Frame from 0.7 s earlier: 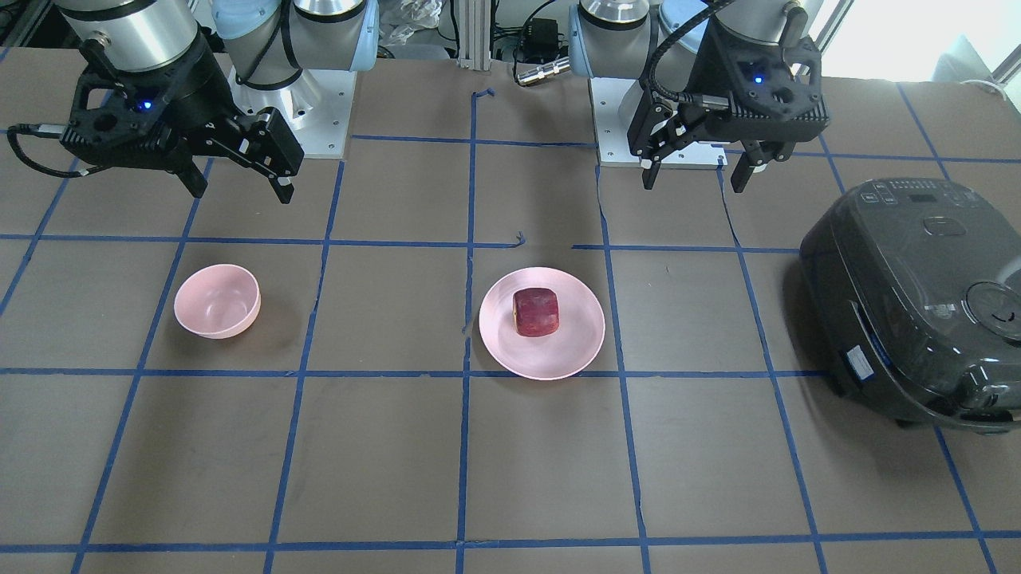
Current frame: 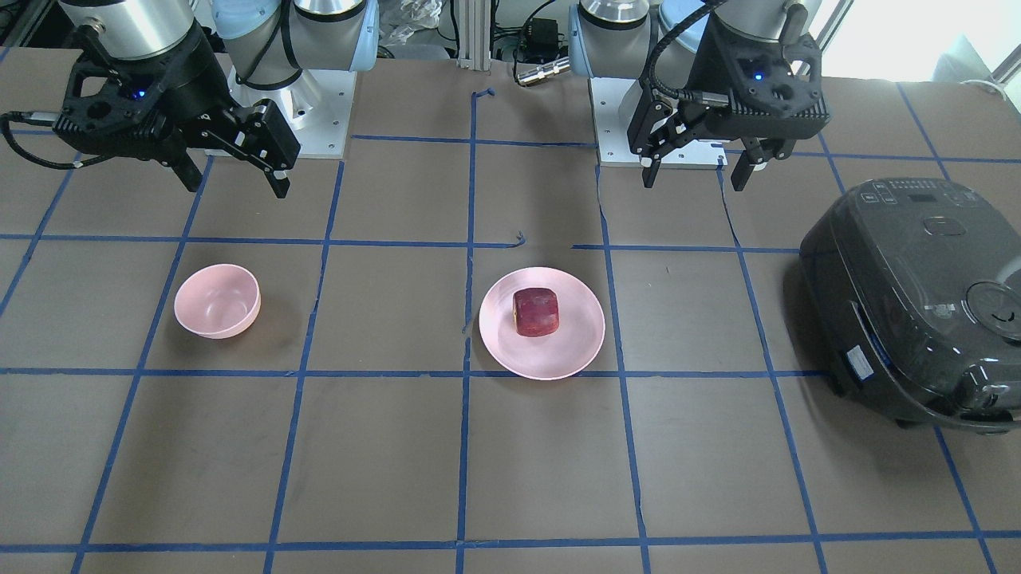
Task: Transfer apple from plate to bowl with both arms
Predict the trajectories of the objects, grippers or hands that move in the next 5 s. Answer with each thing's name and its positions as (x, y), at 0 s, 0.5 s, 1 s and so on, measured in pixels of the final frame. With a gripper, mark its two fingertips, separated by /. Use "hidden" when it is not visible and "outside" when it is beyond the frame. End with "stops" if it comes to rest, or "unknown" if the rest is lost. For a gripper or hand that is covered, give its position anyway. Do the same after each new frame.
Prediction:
robot's left gripper: (731, 185)/(650, 183) (731, 185)/(650, 183) (734, 179)/(652, 177) (731, 180)/(649, 177) (733, 185)/(651, 183) (732, 187)/(651, 185) (706, 218)/(631, 218) (635, 253)/(571, 262) (584, 285)/(527, 294) (569, 310)/(515, 318) (563, 316)/(511, 323)
robot's right gripper: (282, 192)/(202, 187) (282, 190)/(202, 185) (282, 189)/(203, 183) (280, 189)/(200, 183) (274, 192)/(193, 185) (272, 197)/(190, 190) (231, 212)/(151, 202) (134, 274)/(61, 267) (182, 300)/(122, 297) (223, 300)/(169, 297) (222, 304)/(193, 302)

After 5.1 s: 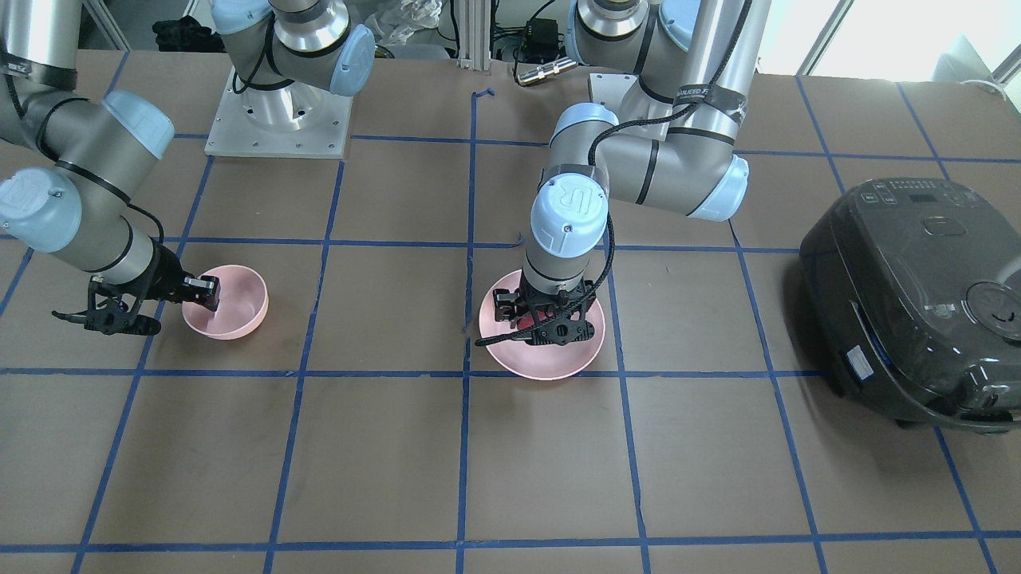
dark red apple: (536, 311) (532, 314) (528, 318) (495, 312) (452, 304) (409, 295) (389, 303) stops
small pink bowl: (225, 301) (272, 309) (318, 317) (343, 315) (361, 311) (378, 306) stops
robot's left gripper: (562, 317)/(512, 323) (558, 325)/(516, 328) (555, 324)/(510, 333) (514, 313)/(473, 331) (471, 295)/(436, 320) (432, 286)/(398, 309) (408, 297)/(375, 319) (410, 293)/(366, 322) (424, 298)/(375, 327) (472, 256)/(412, 277) (539, 185)/(469, 188)
robot's right gripper: (219, 305)/(195, 303) (195, 319)/(192, 318) (266, 326)/(263, 326) (349, 305)/(347, 305) (359, 299)/(348, 299) (331, 310)/(276, 305) (269, 284)/(204, 273) (243, 270)/(173, 256) (225, 255)/(149, 240) (232, 223)/(155, 209) (261, 201)/(183, 190)

